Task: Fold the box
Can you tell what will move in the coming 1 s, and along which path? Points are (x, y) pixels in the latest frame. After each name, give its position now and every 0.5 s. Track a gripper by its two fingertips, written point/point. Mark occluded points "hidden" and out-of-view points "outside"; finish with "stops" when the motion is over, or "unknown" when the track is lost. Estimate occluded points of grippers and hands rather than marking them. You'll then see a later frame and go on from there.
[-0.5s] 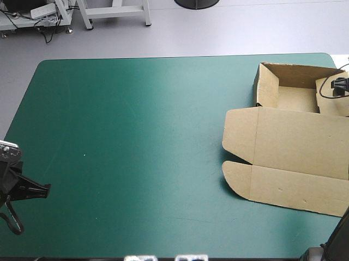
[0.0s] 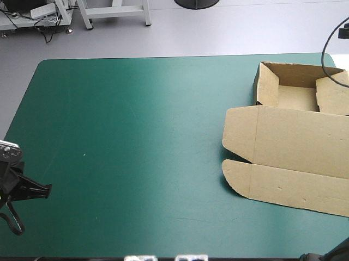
left gripper: (20, 162)/(23, 163) (28, 164)/(31, 165) (32, 172)/(35, 173)

